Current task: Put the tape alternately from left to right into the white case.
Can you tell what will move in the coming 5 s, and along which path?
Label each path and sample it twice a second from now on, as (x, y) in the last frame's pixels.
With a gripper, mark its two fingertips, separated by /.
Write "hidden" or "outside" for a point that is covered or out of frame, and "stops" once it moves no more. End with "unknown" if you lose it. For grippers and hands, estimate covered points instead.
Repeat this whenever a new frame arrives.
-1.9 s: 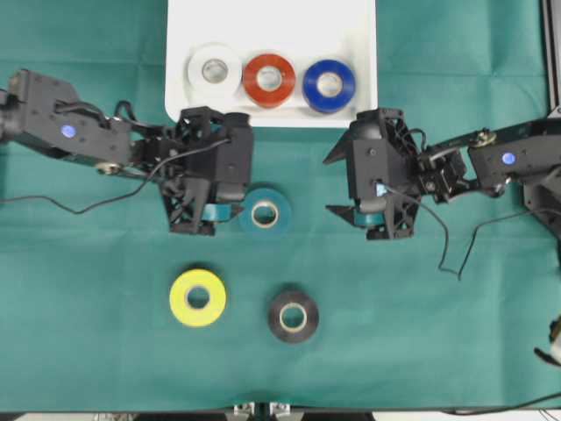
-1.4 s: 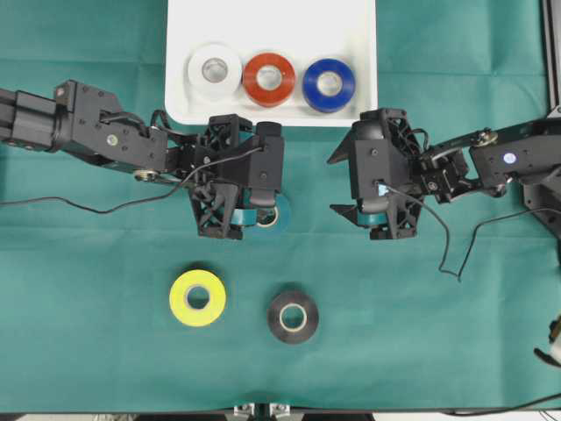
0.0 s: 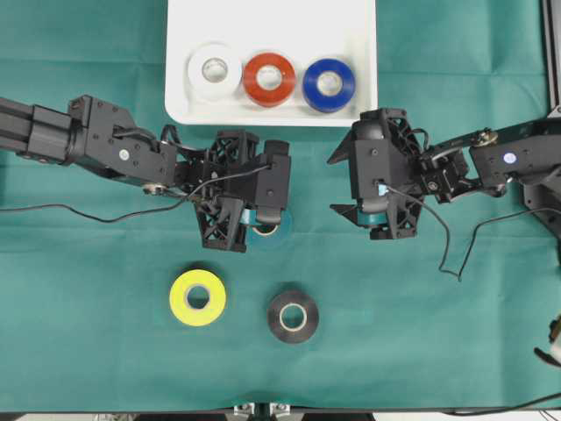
teal tape roll: (266, 224) (266, 215) (276, 170) (295, 110) (308, 69) (310, 46) (314, 37) (321, 35) (328, 33) stops
robot's left gripper: (275, 208)/(274, 212) (277, 200)/(276, 204) (277, 157)/(277, 161) (302, 93)/(302, 97) (316, 45)/(317, 50) (316, 26)/(317, 30) (320, 17)/(321, 27) (320, 5)/(326, 51) (310, 11)/(315, 57) (281, 69)/(280, 117) (256, 125)/(251, 171)

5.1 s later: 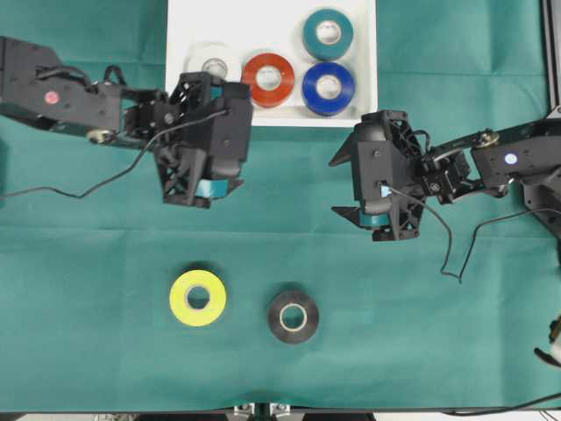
black tape roll: (293, 317) (293, 317) (293, 317) (293, 317) (293, 317) (293, 317) (293, 317) (293, 317) (292, 315) (292, 313) (293, 290)
robot's left gripper: (252, 134)/(245, 180) (217, 151)/(208, 197) (213, 152)/(204, 198) (209, 153)/(200, 198) (204, 156)/(195, 200) (204, 158)/(194, 203) stops
robot's right gripper: (338, 214)/(339, 161) (338, 214)/(339, 161) (338, 217)/(339, 163) (337, 248)/(333, 194) (327, 273)/(323, 219) (310, 296)/(304, 242) (299, 318)/(291, 265) (294, 317)/(287, 266) (292, 303)/(289, 285) (288, 302)/(286, 287) (291, 283)/(290, 266)

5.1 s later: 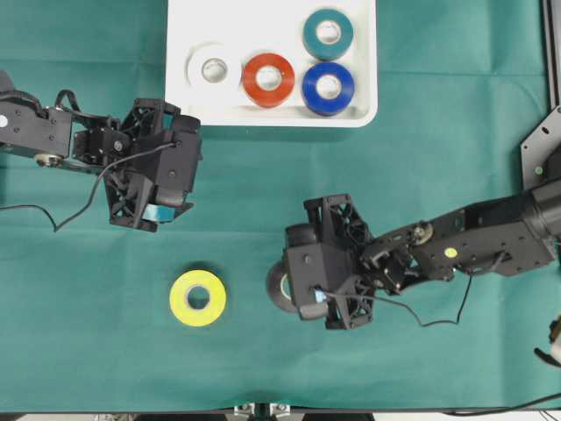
black tape roll: (293, 286) (274, 219) (261, 152) (248, 80) (240, 43) (236, 33) (226, 28) (222, 25) stops
robot's left gripper: (202, 161)/(192, 205) (202, 164)/(191, 208) (196, 171)/(185, 215) (189, 179)/(179, 222) stops
robot's right gripper: (292, 277)/(291, 260) (276, 216)/(276, 200) (262, 140)/(265, 124) (247, 66)/(251, 50) (240, 33)/(244, 18) (238, 22)/(242, 7) (232, 36)/outside (230, 40)/outside (229, 44)/outside (248, 95)/(254, 38) (279, 165)/(278, 108)

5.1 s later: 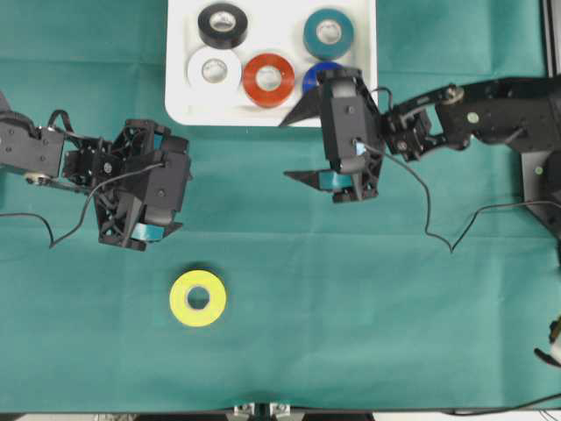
yellow tape roll: (197, 297) (197, 297) (197, 297) (197, 297) (197, 297) (200, 293) (193, 292) (194, 270) (201, 221) (216, 144) (234, 71)
robot's left gripper: (192, 181)/(181, 225) (195, 189)/(185, 233) (196, 230)/(186, 275) (213, 262)/(202, 307) (211, 262)/(201, 304) (209, 278)/(207, 283) (201, 276)/(200, 281) (202, 253)/(200, 258) (211, 207)/(210, 212) (219, 131)/(219, 136) (239, 47)/(241, 52)

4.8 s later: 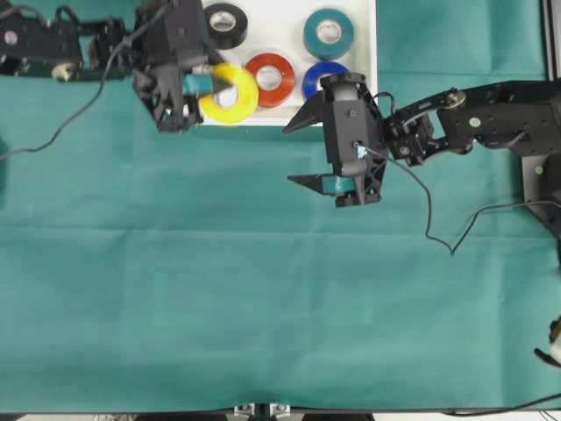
yellow tape roll: (227, 94) (245, 37) (260, 12) (272, 10) (279, 23) stops
robot's left gripper: (232, 72)/(233, 77) (248, 15)/(250, 20) outside outside/(271, 17) outside/(263, 30) (236, 26)/(246, 86) (239, 99)/(236, 161) (232, 136)/(223, 197) (231, 136)/(222, 197) (218, 133)/(208, 195) (194, 129)/(185, 192)
robot's right gripper: (294, 183)/(292, 128) (294, 186)/(292, 131) (294, 187)/(292, 132) (294, 187)/(292, 132) (294, 187)/(292, 132) (294, 187)/(292, 132) (294, 187)/(292, 132) (297, 188)/(294, 133) (298, 188)/(296, 133) (300, 187)/(297, 131) (317, 185)/(314, 129)

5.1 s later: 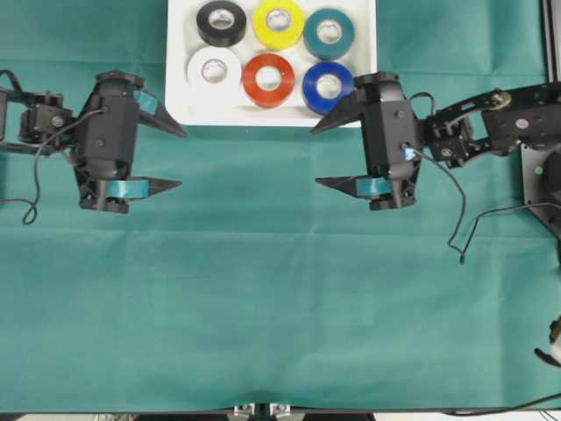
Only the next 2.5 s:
robot's left gripper: (189, 128)/(179, 191) (163, 124)/(153, 189) (130, 120)/(122, 185) (93, 115)/(86, 181) (76, 112)/(70, 178) (74, 115)/(68, 180)
robot's right gripper: (321, 185)/(318, 129) (338, 185)/(335, 128) (358, 185)/(356, 128) (375, 182)/(375, 126) (401, 181)/(402, 125) (428, 179)/(428, 123)

